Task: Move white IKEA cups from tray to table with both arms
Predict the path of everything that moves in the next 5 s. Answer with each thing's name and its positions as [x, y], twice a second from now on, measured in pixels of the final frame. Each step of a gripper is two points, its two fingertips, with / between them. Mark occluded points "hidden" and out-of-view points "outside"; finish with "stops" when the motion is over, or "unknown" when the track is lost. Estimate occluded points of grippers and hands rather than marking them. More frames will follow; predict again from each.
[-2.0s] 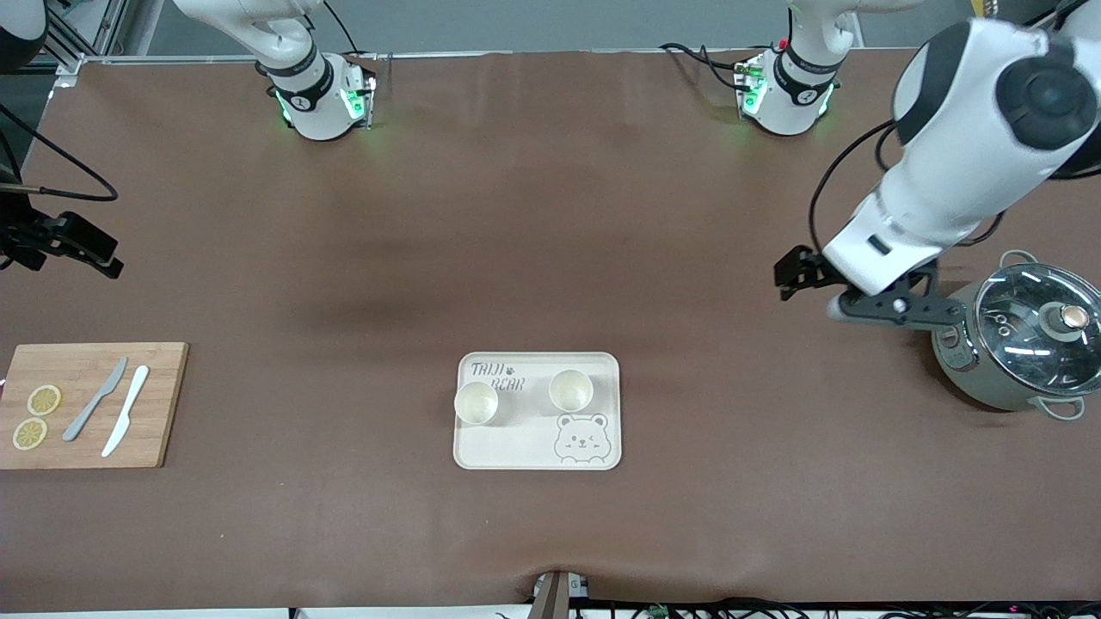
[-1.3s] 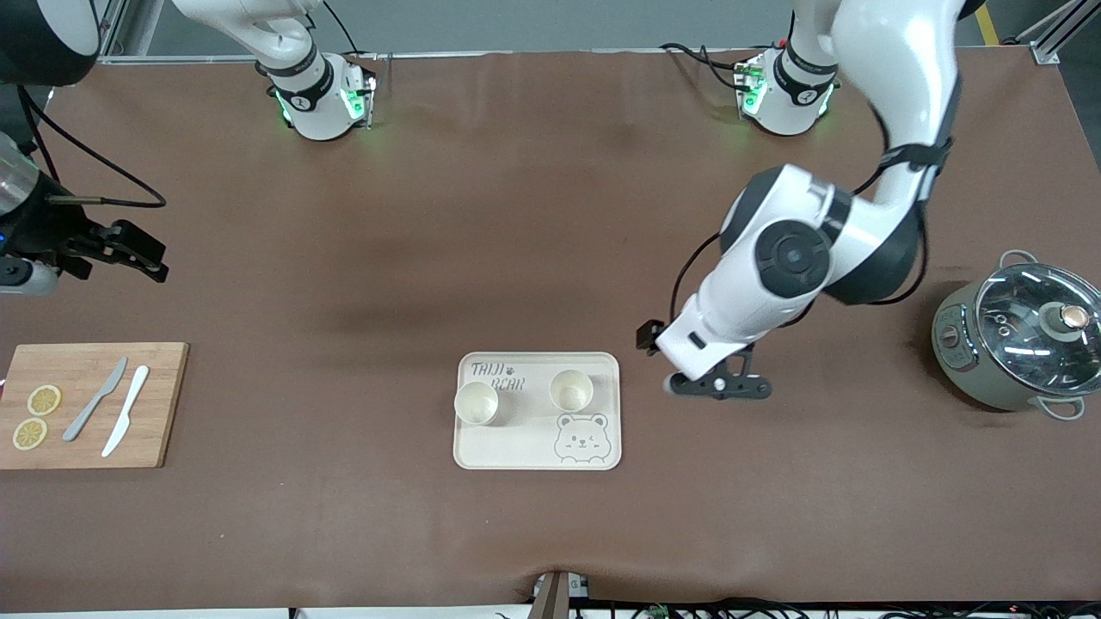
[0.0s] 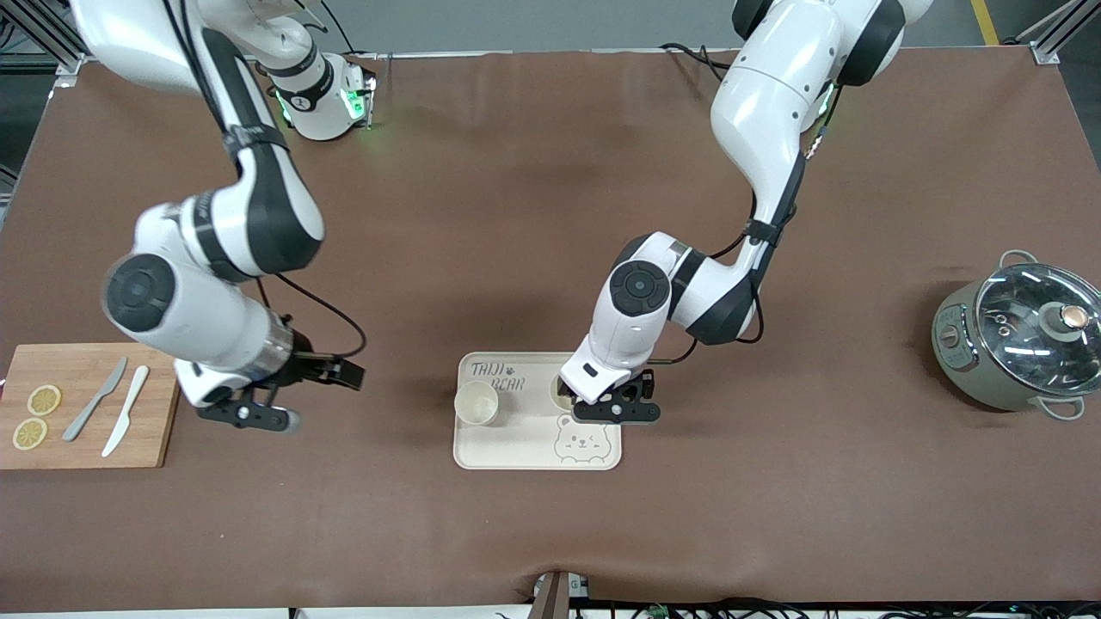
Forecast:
white cup: [477, 404] [477, 404] [477, 404] [477, 404] [475, 404] [475, 404] [456, 409] [391, 429] [327, 447] [288, 441] [249, 434]
white cup: [571, 390] [571, 390] [571, 390] [571, 390] [571, 390] [571, 390] hidden hidden [757, 319] [759, 313] [761, 307]
robot's left gripper: [573, 400]/[623, 401] [564, 391]/[613, 394] [564, 386]/[611, 389] [570, 390]/[617, 393] [584, 393]/[605, 393] [596, 396]/[598, 396] [656, 395]/[658, 394] [739, 360]/[741, 360] [776, 325]/[778, 326] [779, 308]/[781, 308] [780, 306]/[782, 306]
robot's right gripper: [305, 375]/[358, 384] [381, 399]/[429, 411] [422, 387]/[468, 399] [428, 390]/[473, 402] [437, 393]/[467, 401] [453, 397]/[458, 398] [454, 402]/[456, 402] [390, 425]/[392, 425] [297, 448]/[299, 448] [217, 448]/[218, 448] [204, 439]/[206, 439]

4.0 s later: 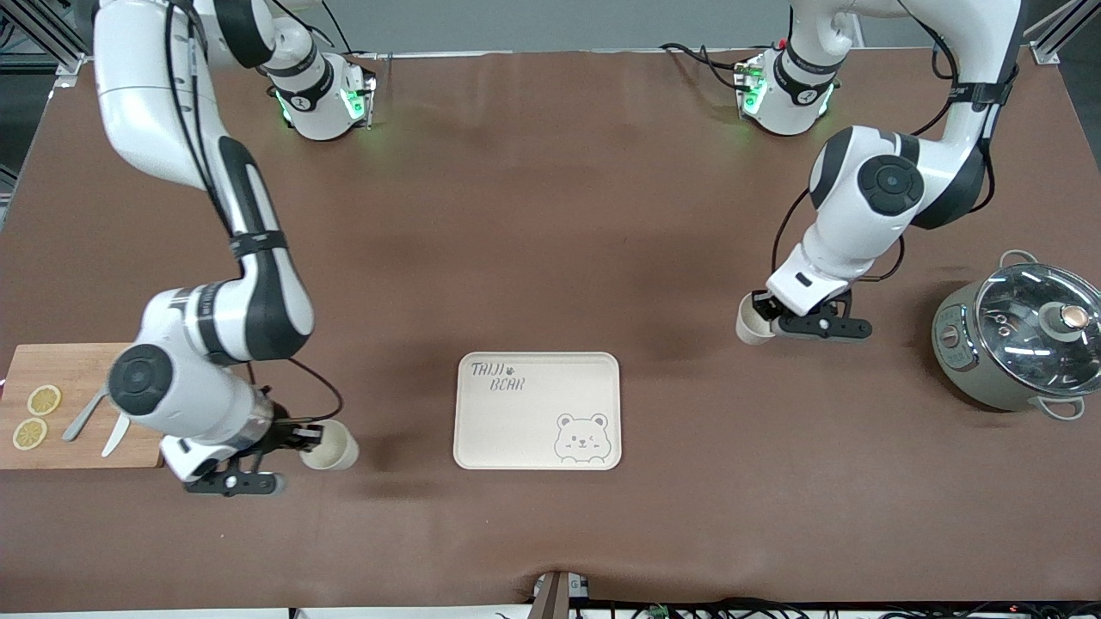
white cup: [330, 447] [291, 441] [252, 435] [233, 430] stops
robot's left gripper: [773, 327]/[776, 328] [779, 309]/[782, 309] [780, 305]/[782, 305] [772, 317]/[774, 317] [762, 318]/[789, 322] [783, 303]/[834, 308] [796, 333]/[855, 338] [814, 317]/[880, 320] [866, 261]/[939, 266] [898, 234]/[973, 246] [907, 232]/[983, 243]
robot's right gripper: [305, 446]/[307, 446] [220, 449]/[222, 448] [203, 440]/[205, 440] [209, 431]/[211, 431] [201, 433]/[226, 431] [176, 439]/[225, 436] [131, 449]/[187, 445] [89, 414]/[151, 412] [43, 350]/[111, 347] [12, 301]/[86, 300] [20, 290]/[93, 289]

